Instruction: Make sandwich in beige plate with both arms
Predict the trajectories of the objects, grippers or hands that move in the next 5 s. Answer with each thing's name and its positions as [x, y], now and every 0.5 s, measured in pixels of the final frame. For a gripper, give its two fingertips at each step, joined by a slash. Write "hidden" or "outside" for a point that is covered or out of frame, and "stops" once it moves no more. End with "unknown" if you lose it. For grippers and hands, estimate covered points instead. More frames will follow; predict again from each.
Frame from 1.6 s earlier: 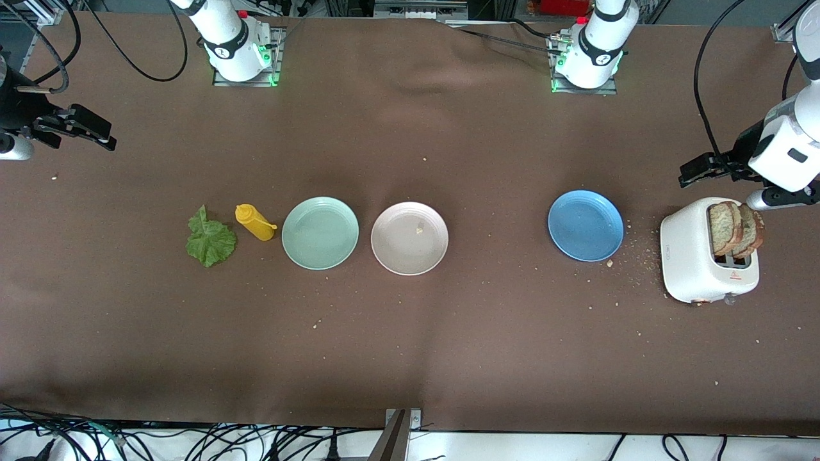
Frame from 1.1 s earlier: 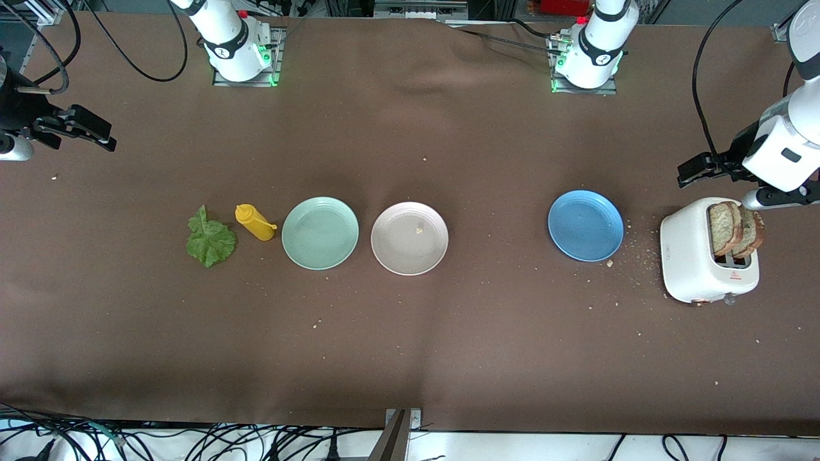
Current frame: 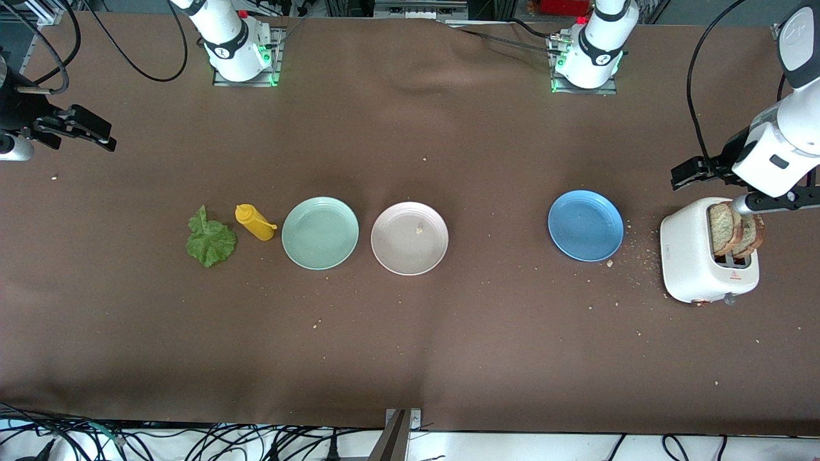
robot's right gripper: [60, 145]/[112, 147] [60, 145]/[111, 147] [60, 145]/[111, 147] [60, 145]/[111, 147] [60, 145]/[111, 147] [60, 145]/[111, 147] [60, 145]/[111, 147] [60, 145]/[111, 147] [60, 145]/[111, 147] [87, 140]/[134, 141] [107, 152]/[151, 150]

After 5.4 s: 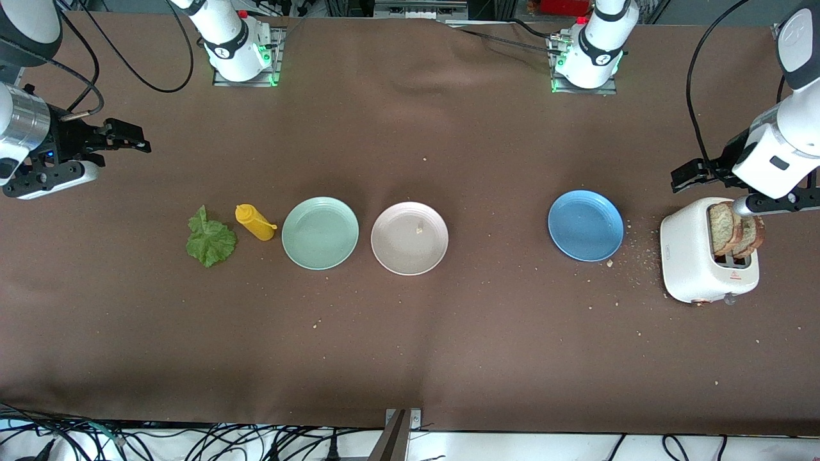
bread slice: [723, 229] [723, 229] [723, 229] [723, 229] [723, 229] [723, 229] [731, 230] [743, 228] [671, 213] [542, 212] [465, 222]
yellow mustard bottle: [255, 223] [255, 223] [255, 223] [255, 223] [255, 223] [255, 223] [255, 223] [254, 223] [233, 219] [186, 210] [170, 207]
robot's left gripper: [674, 187]/[722, 182] [674, 188]/[722, 183] [715, 197]/[763, 193] [714, 219]/[757, 215] [702, 227]/[743, 223] [694, 233]/[730, 230] [721, 232]/[730, 232] [760, 224]/[765, 224] [681, 212]/[684, 212] [544, 215]/[546, 216] [465, 224]/[467, 224]
robot's right gripper: [105, 162]/[147, 149] [121, 175]/[157, 154] [137, 188]/[163, 161] [168, 205]/[177, 172] [203, 221]/[198, 184] [228, 238]/[222, 203] [249, 243]/[245, 209] [263, 230]/[260, 211] [243, 222]/[242, 217] [189, 208]/[188, 203] [176, 205]/[175, 202]

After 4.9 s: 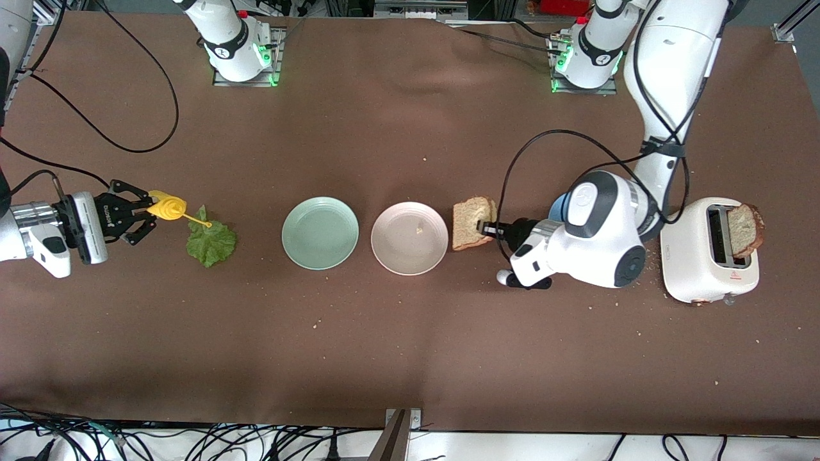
bread slice: [474, 223] [424, 218] [404, 222] [399, 227] [402, 233] [411, 238] stops
yellow mustard bottle: [167, 206] [184, 212] [196, 216] [200, 216] [202, 215] [202, 215] [217, 216] [269, 215] [322, 209] [325, 199] [328, 197]
robot's left gripper: [476, 224]/[479, 224] [424, 217]/[426, 217] [406, 221]/[409, 221] [400, 227]/[403, 227] [394, 227]/[411, 228] [421, 253]/[449, 251] [495, 287]/[526, 281] [601, 283]/[633, 273] [637, 262]/[677, 257] [661, 232]/[703, 233] [688, 176]/[734, 177]
robot's right gripper: [174, 205]/[173, 202] [190, 210]/[190, 207] [200, 213]/[200, 211] [203, 213]/[203, 210] [204, 213]/[204, 210] [204, 213]/[204, 210] [212, 212]/[213, 210] [267, 215]/[268, 212] [311, 210]/[312, 208] [337, 202]/[338, 200] [345, 200]/[346, 198]

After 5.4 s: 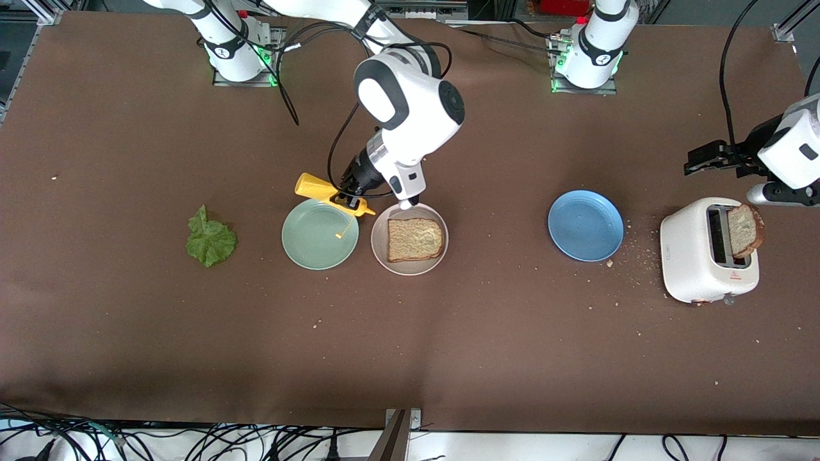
yellow mustard bottle: [331, 195] [287, 217] [256, 231] [252, 239] [251, 231] [252, 222] stops
robot's left gripper: [687, 170]/[735, 173] [696, 168]/[745, 171] [695, 169]/[744, 171] [699, 170]/[748, 172] [704, 172]/[755, 173] [707, 173]/[758, 174] [719, 175]/[768, 174] stops
robot's right gripper: [332, 202]/[333, 200] [279, 215]/[280, 213] [254, 227]/[255, 225] [259, 237]/[260, 235] [259, 228]/[259, 226] [261, 220]/[261, 218] [264, 222]/[263, 219] [255, 238]/[247, 210] [193, 244]/[185, 208] [132, 236]/[144, 203] [160, 252]/[189, 233]

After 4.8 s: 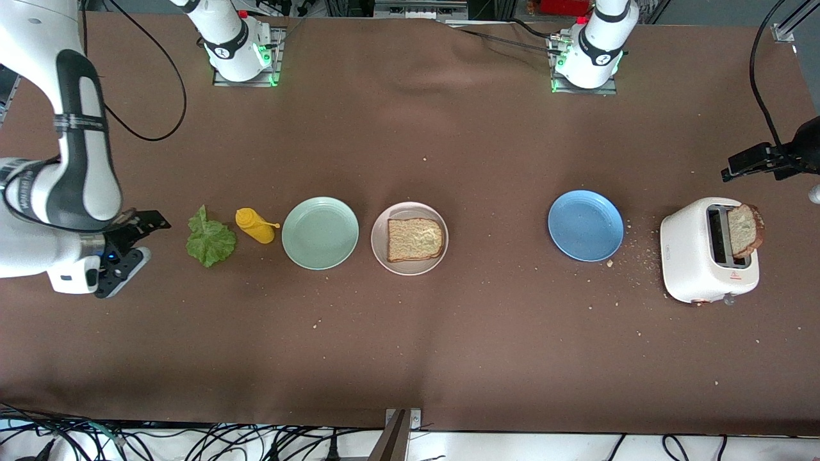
green lettuce leaf: [210, 238] [210, 238] [209, 238] [204, 237] [187, 237] [199, 229] [249, 216] [351, 226] [401, 245] [411, 239] [411, 237]
robot's right gripper: [139, 250]/[164, 224] [173, 245]/[203, 231] [190, 239]/[212, 230] [202, 236]/[206, 235] [191, 238]/[194, 237] [160, 224]/[164, 222] [247, 214]/[252, 213] [357, 226]/[361, 226] [402, 240]/[405, 241] [414, 235]/[416, 238] [409, 230]/[415, 236]

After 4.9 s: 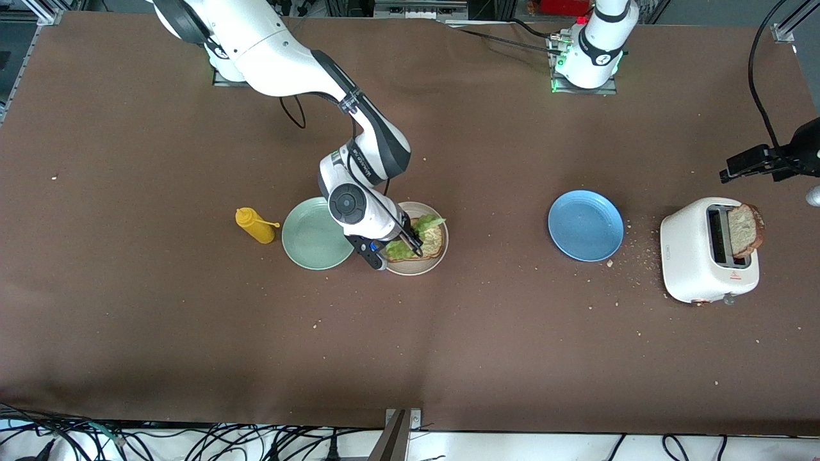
bread slice: [744, 230] [744, 230] [744, 230] [744, 230] [744, 230] [744, 230] [744, 230] [747, 230] [747, 229] [763, 229] [733, 226]
robot's left gripper: [722, 177]/[771, 176] [722, 178]/[771, 176] [729, 178]/[777, 175] [729, 187]/[775, 182] [750, 208]/[793, 208] [756, 214]/[796, 215] [739, 224]/[777, 225] [754, 224]/[764, 223] [748, 219]/[752, 219] [778, 218]/[781, 218] [764, 212]/[768, 212]
robot's right gripper: [411, 232]/[415, 235] [384, 218]/[406, 238] [323, 211]/[356, 230] [234, 216]/[275, 223] [133, 215]/[179, 215] [122, 205]/[170, 204] [108, 194]/[154, 194] [77, 157]/[129, 158] [86, 165]/[137, 166] [75, 159]/[127, 161] [63, 156]/[114, 159]

